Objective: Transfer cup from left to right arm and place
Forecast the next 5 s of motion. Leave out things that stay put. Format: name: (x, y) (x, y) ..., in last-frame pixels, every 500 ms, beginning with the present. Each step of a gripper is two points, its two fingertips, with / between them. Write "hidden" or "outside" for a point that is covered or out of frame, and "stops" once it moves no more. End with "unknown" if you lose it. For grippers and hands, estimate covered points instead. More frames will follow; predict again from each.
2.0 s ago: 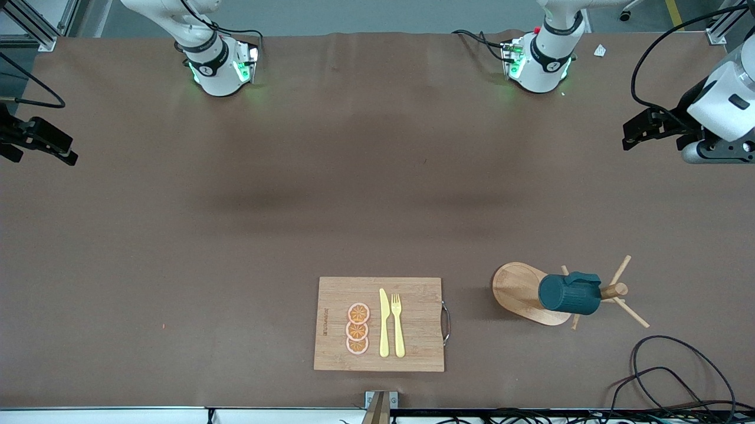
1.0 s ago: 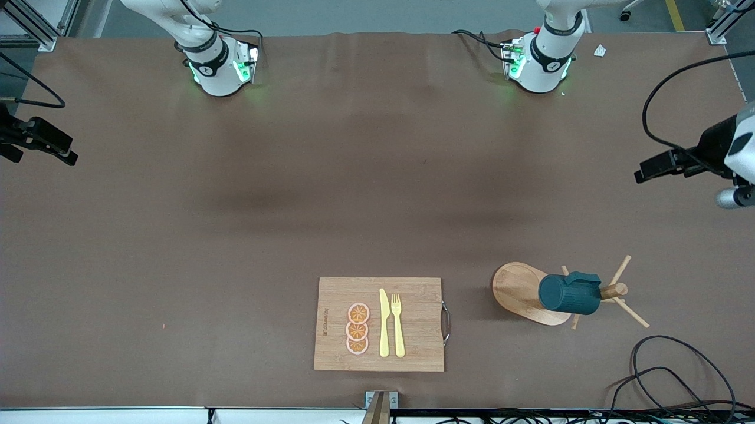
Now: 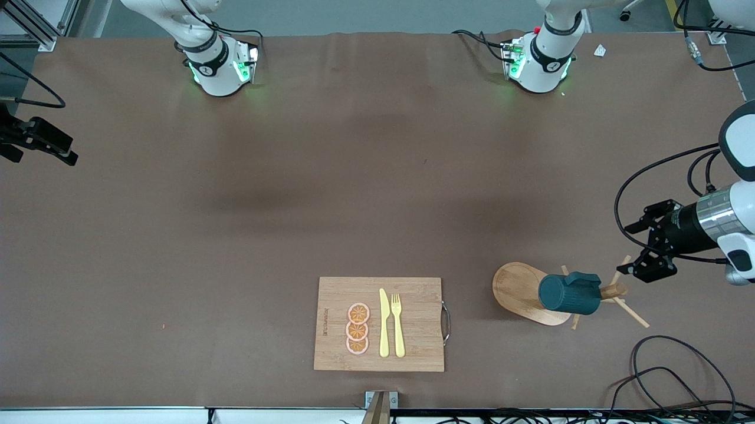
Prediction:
dark teal cup: (570, 293) (570, 293) (570, 293) (570, 292) (570, 290) (570, 292) (570, 291) (569, 292) (552, 287) (491, 264) (431, 241)
robot's left gripper: (621, 271)/(627, 233) (607, 297)/(597, 255) (596, 301)/(584, 262) (582, 302)/(571, 263) (572, 305)/(563, 267) (573, 308)/(564, 270) (572, 308)/(563, 271) (571, 308)/(563, 275) (564, 312)/(557, 278) (496, 286)/(504, 256) (412, 246)/(436, 227)

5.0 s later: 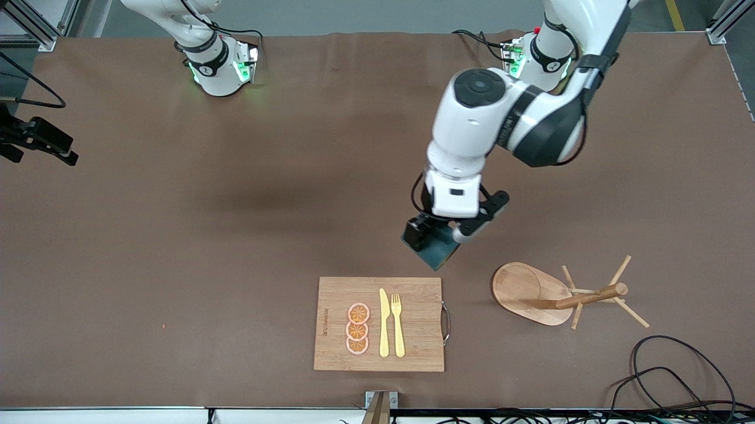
dark teal cup: (434, 243) (394, 223) (365, 209) (359, 205) (354, 200) (352, 198) (352, 198) (352, 198) (352, 198) (352, 198) hidden
robot's left gripper: (415, 247)/(439, 228) (372, 222)/(400, 209) (347, 207)/(375, 199) (344, 204)/(369, 197) (342, 207)/(367, 202) (333, 190)/(362, 186) (327, 163)/(357, 153) (348, 161)/(384, 145) (410, 173)/(446, 150) (510, 167)/(549, 138) (556, 185)/(599, 161)
robot's right gripper: (22, 158)/(73, 161) (22, 158)/(73, 161) (22, 158)/(73, 161) (22, 158)/(73, 161) (22, 158)/(73, 161) (25, 159)/(75, 161) (91, 194)/(135, 191) (164, 222)/(203, 224) (242, 217)/(276, 223) (324, 191)/(354, 204) (350, 199)/(375, 213)

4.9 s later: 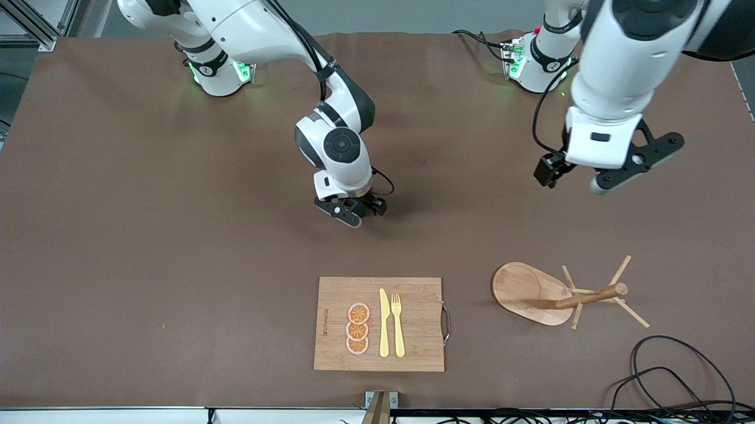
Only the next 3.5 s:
dark teal cup: hidden hidden hidden (178, 283) (171, 292) (165, 295) stops
robot's left gripper: (549, 183)/(591, 159) (570, 186)/(616, 165) (588, 184)/(636, 170) (644, 171)/(698, 168) (643, 163)/(697, 164) (637, 162)/(690, 165) (635, 160)/(688, 163) (621, 152)/(673, 156)
robot's right gripper: (349, 197)/(375, 211) (355, 206)/(365, 211) (321, 224)/(323, 224) (210, 270)/(212, 271) (179, 296)/(180, 296) (163, 296)/(173, 296) (123, 283)/(158, 285) (64, 216)/(105, 224)

